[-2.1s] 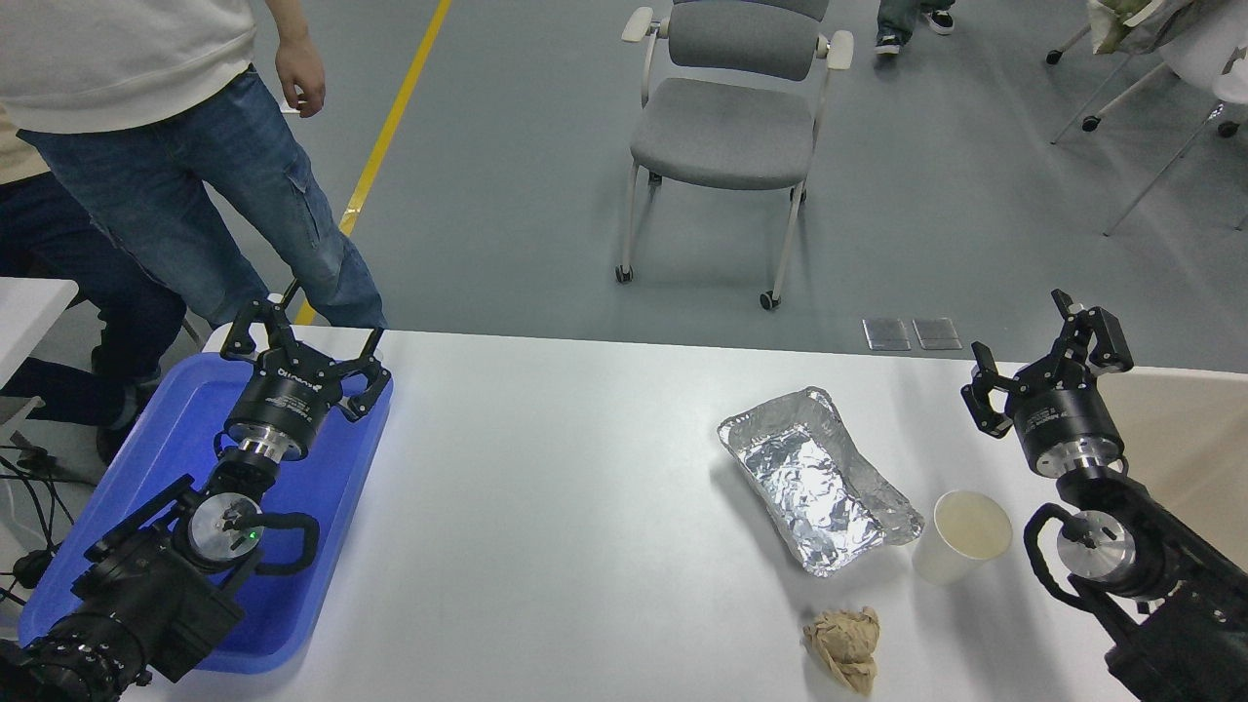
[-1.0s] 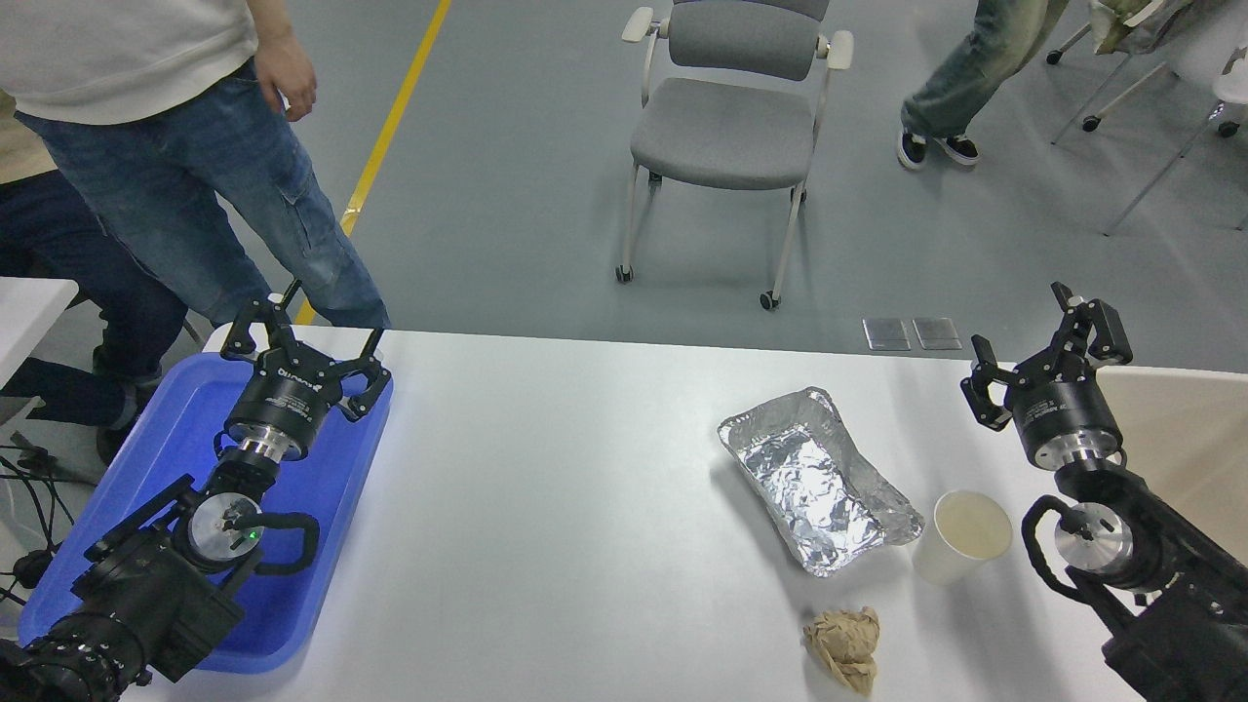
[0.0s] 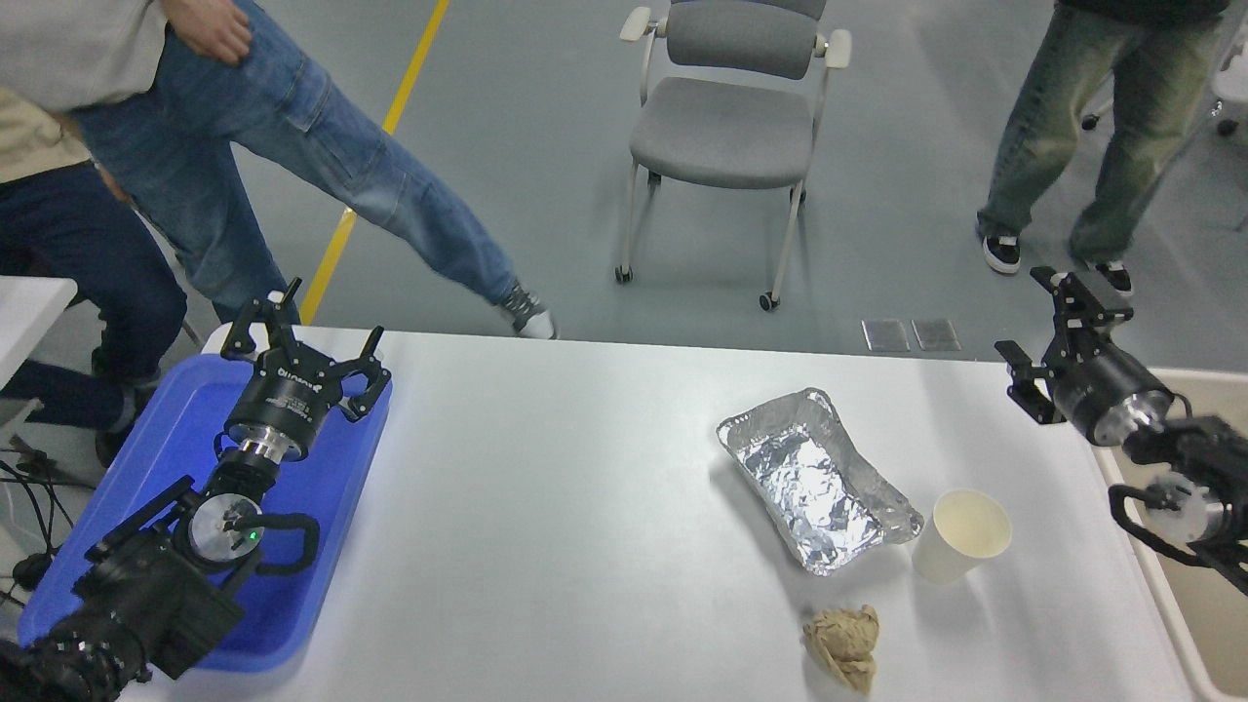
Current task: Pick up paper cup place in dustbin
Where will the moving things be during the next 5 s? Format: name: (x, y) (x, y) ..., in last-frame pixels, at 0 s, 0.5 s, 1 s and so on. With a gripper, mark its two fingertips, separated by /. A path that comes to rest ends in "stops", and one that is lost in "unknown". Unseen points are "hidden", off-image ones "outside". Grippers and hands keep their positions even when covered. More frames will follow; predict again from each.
robot's right gripper: (1037, 273)/(1001, 340) (999, 270)/(1017, 334) (955, 303)/(1013, 350) (937, 317)/(1026, 339) (956, 369)/(1058, 357) (963, 352)/(1068, 336) (963, 370)/(1066, 360) (971, 416)/(1067, 414) (961, 466)/(1047, 467) (965, 503)/(1047, 502) (956, 520)/(1033, 519)

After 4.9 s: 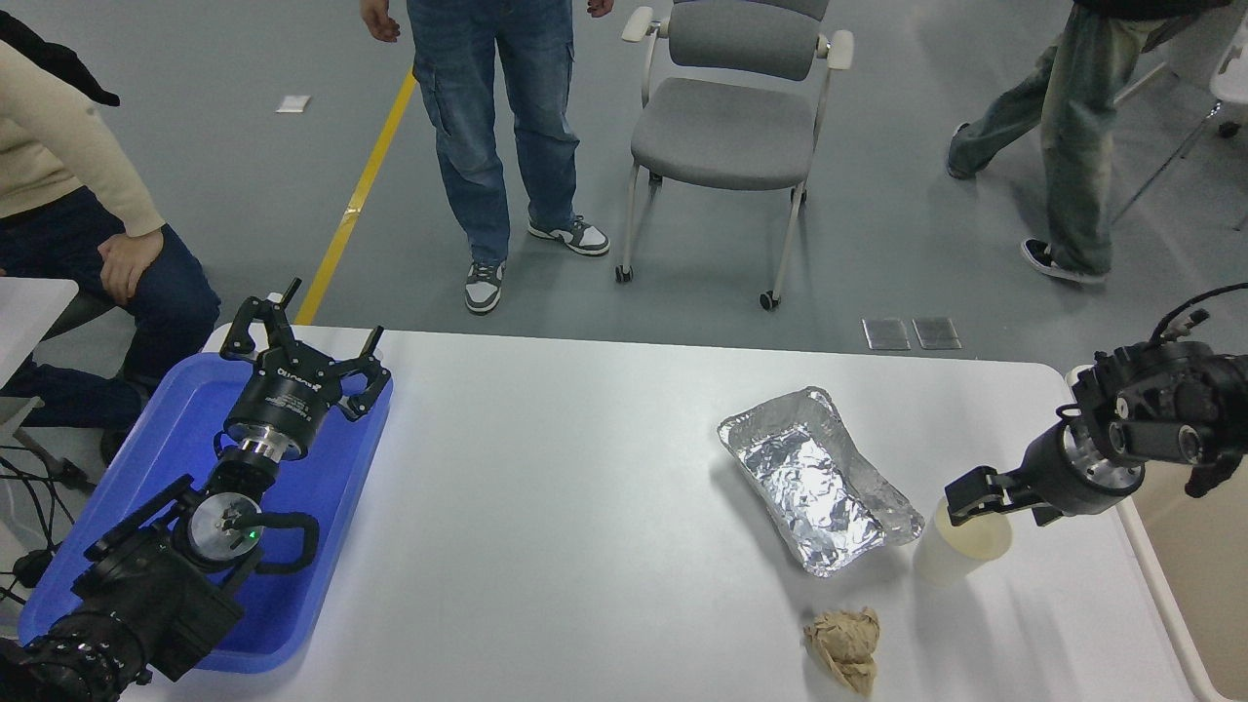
white paper cup: (961, 540) (961, 540) (958, 529) (967, 511) (1001, 451) (1030, 333) (1119, 307) (1246, 351) hidden hidden hidden
robot's right gripper: (960, 519)/(1038, 518) (977, 533)/(977, 533) (983, 535)/(983, 535) (988, 519)/(988, 519) (1034, 473)/(1034, 473) (1071, 326)/(1071, 326) (1137, 306)/(1137, 306) outside outside outside outside

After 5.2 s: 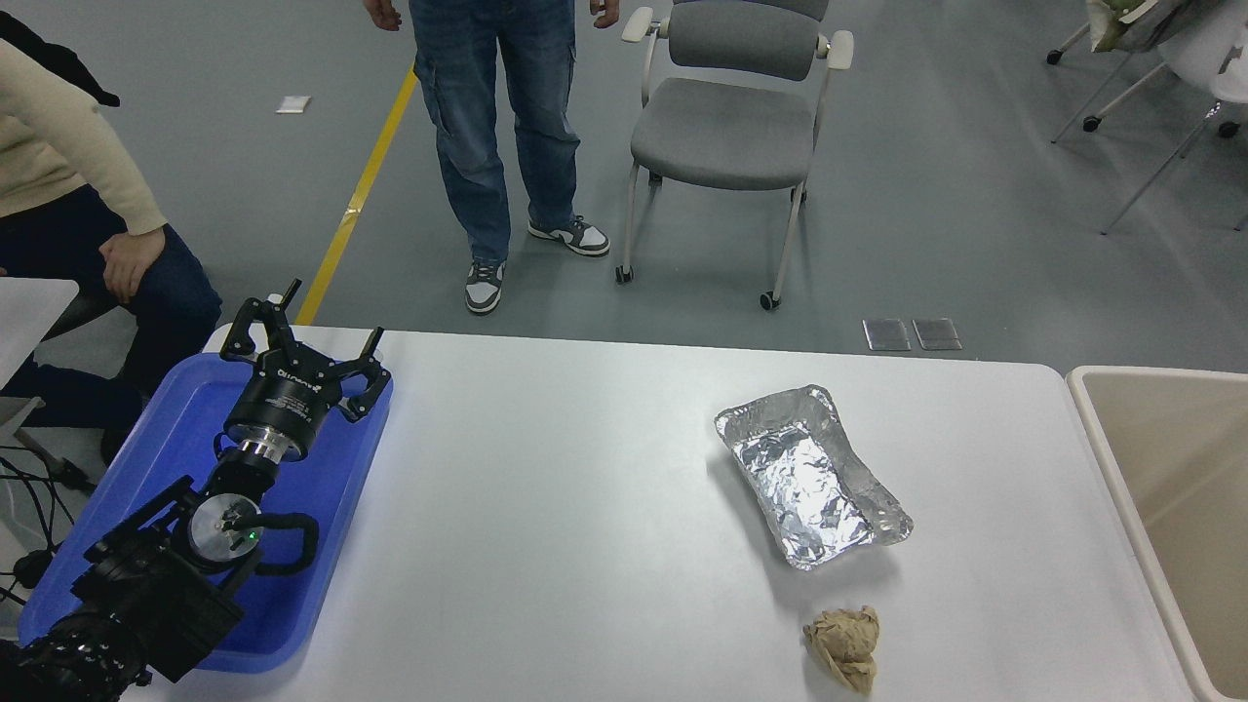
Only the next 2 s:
grey wheeled chair: (727, 121) (727, 121) (721, 120) (670, 131) (565, 150)
robot's right gripper: outside outside (1212, 474)/outside (1136, 468)/outside (1049, 326)/(1165, 327)

